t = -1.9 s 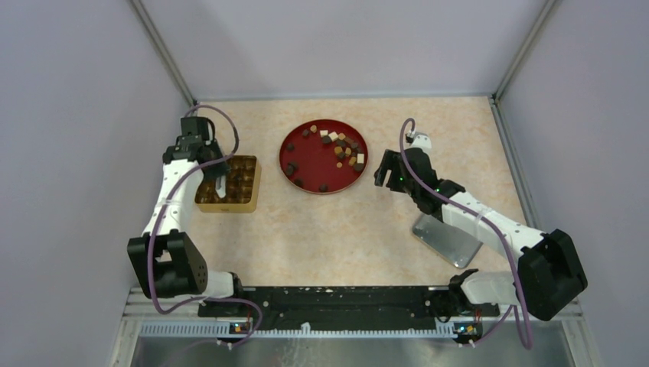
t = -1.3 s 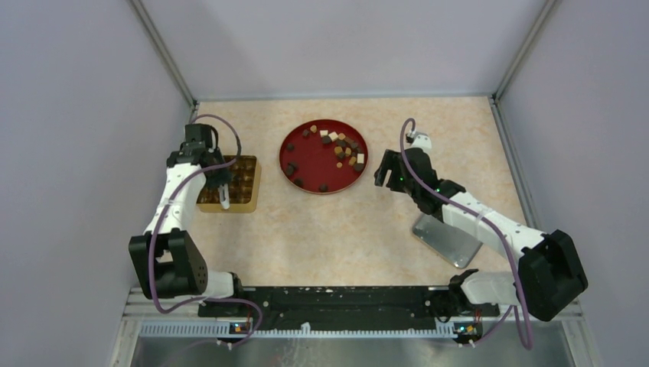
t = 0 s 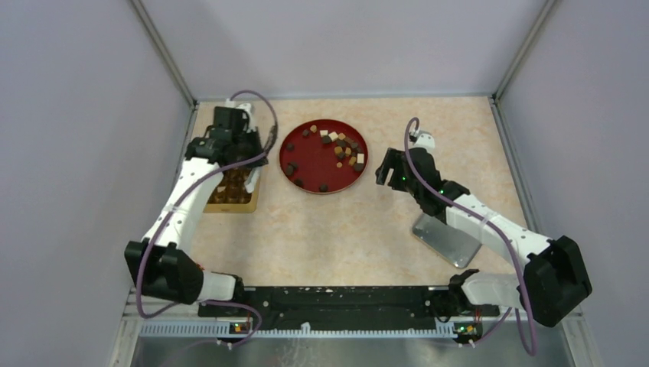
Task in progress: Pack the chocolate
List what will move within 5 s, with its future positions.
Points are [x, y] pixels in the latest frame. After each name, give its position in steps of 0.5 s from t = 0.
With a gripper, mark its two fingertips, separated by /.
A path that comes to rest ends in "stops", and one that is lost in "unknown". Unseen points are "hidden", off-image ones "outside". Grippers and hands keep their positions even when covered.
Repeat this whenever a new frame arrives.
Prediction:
metal tongs: [261, 158] [311, 171] [318, 172] [322, 171] [320, 169] [310, 166] [270, 161] [238, 168] [236, 172] [243, 171] [278, 169]
robot's left gripper: [262, 162]/[266, 161] [307, 176]/[314, 177] [309, 177]/[320, 179] [317, 176]/[325, 178] [314, 173]/[321, 175] [300, 169]/[308, 171] [255, 165]/[263, 165] [233, 172]/[241, 171] [230, 179]/[239, 178] [230, 177]/[238, 176] [279, 177]/[284, 177]

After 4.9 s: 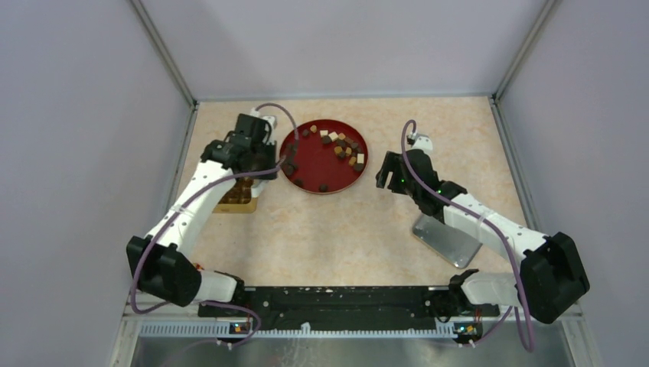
metal tongs: [274, 168] [303, 171] [318, 170] [322, 166] [324, 165] [324, 163] [314, 162] [296, 163] [262, 168] [237, 176] [227, 184]
robot's left gripper: [270, 175]/[275, 176] [306, 180]/[312, 181] [311, 176]/[320, 179] [316, 172]/[324, 175] [319, 167]/[328, 170] [319, 166]/[327, 168] [310, 166]/[317, 168] [291, 175]/[298, 177] [257, 175]/[265, 174] [227, 189]/[236, 187] [213, 201]/[222, 198]

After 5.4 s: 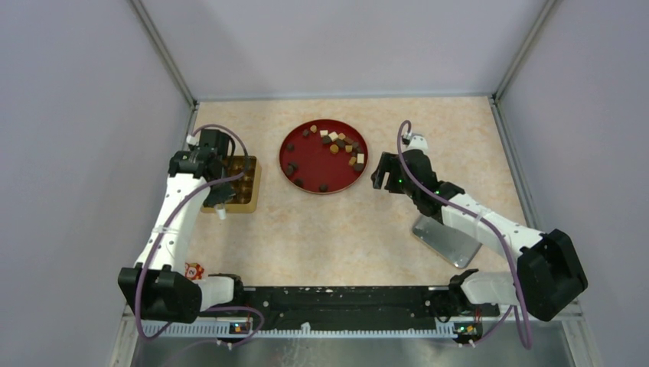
metal tongs: [225, 190] [225, 191] [225, 193] [224, 194] [224, 194] [224, 187] [257, 172] [301, 163] [313, 164] [318, 167] [320, 167]
robot's left gripper: [213, 205]/[221, 203] [215, 206]/[223, 204] [213, 209]/[221, 206] [215, 211]/[223, 208] [214, 211]/[223, 208] [216, 210]/[220, 209] [229, 175]/[234, 173] [300, 167]/[305, 168] [307, 167]/[316, 168] [307, 171]/[319, 173] [313, 168]/[325, 170]

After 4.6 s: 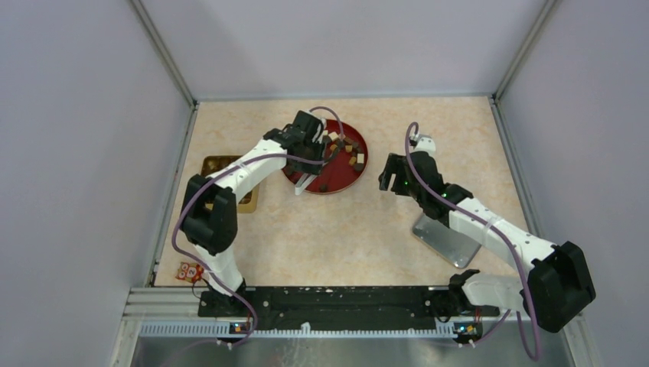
metal tongs: [318, 168] [320, 166] [319, 165] [302, 166] [261, 181] [234, 196] [233, 197] [232, 197] [265, 172] [355, 193] [366, 209]
round caramel chocolate: [334, 149] [334, 149] [333, 148] [315, 149] hidden hidden hidden hidden hidden hidden hidden
robot's left gripper: [308, 172]/[320, 174] [314, 167]/[325, 169] [314, 168]/[322, 169] [294, 169]/[303, 170] [253, 185]/[263, 185] [224, 208]/[234, 206] [224, 214]/[234, 212] [225, 211]/[230, 210] [262, 172]/[267, 173] [356, 194]/[360, 197] [357, 207]/[369, 214]
robot's right gripper: [381, 177]/[403, 180] [382, 177]/[403, 180] [381, 177]/[403, 180] [380, 177]/[402, 180] [376, 179]/[397, 182] [373, 180]/[394, 183] [373, 180]/[393, 182] [373, 180]/[393, 182] [382, 175]/[405, 178] [449, 168]/[469, 182] [432, 187]/[449, 197]

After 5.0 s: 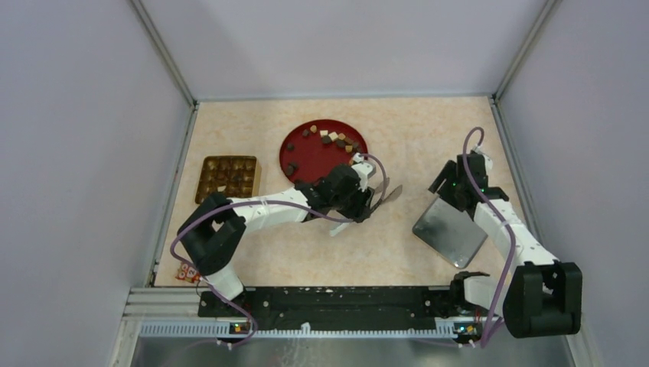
yellow tin lid with silver underside: [450, 231] [450, 231] [448, 227] [409, 175] [366, 175] [350, 182] [347, 188] [341, 192] [341, 189] [347, 181] [293, 158]
robot's left gripper: [357, 207]/[370, 215] [333, 176]/[358, 188] [295, 161]/[323, 166] [293, 161]/[320, 164] [307, 153]/[330, 156] [315, 171]/[324, 157] [319, 177]/[327, 158] [320, 187]/[329, 171] [328, 196]/[332, 189] [330, 188]/[330, 187] [305, 151]/[307, 151]
robot's right gripper: [431, 188]/[447, 198] [425, 202]/[437, 210] [426, 201]/[427, 201] [400, 160]/[401, 160] [359, 167]/[359, 167] [340, 180]/[340, 180] [336, 189]/[336, 189] [328, 199]/[329, 198] [325, 205]/[325, 205] [322, 212]/[331, 197] [339, 169]/[363, 151]

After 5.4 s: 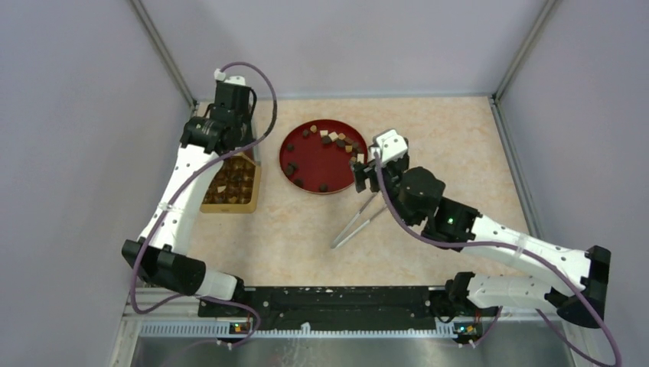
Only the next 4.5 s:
yellow tin lid with silver underside: [243, 137] [189, 145] [208, 156] [217, 165] [226, 174] [229, 178] [231, 181] [234, 184] [239, 186] [250, 195]
robot's left gripper: [239, 137]/[241, 137] [191, 158]/[192, 158] [212, 170]/[213, 170] [221, 176]/[222, 176] [232, 178]/[232, 179] [231, 174]/[236, 180] [230, 174]/[243, 186] [232, 180]/[248, 192] [247, 182]/[271, 192] [257, 178]/[285, 185]
robot's right gripper: [351, 160]/[378, 145] [348, 168]/[372, 154] [351, 171]/[375, 157] [352, 175]/[375, 161] [348, 176]/[371, 162] stops

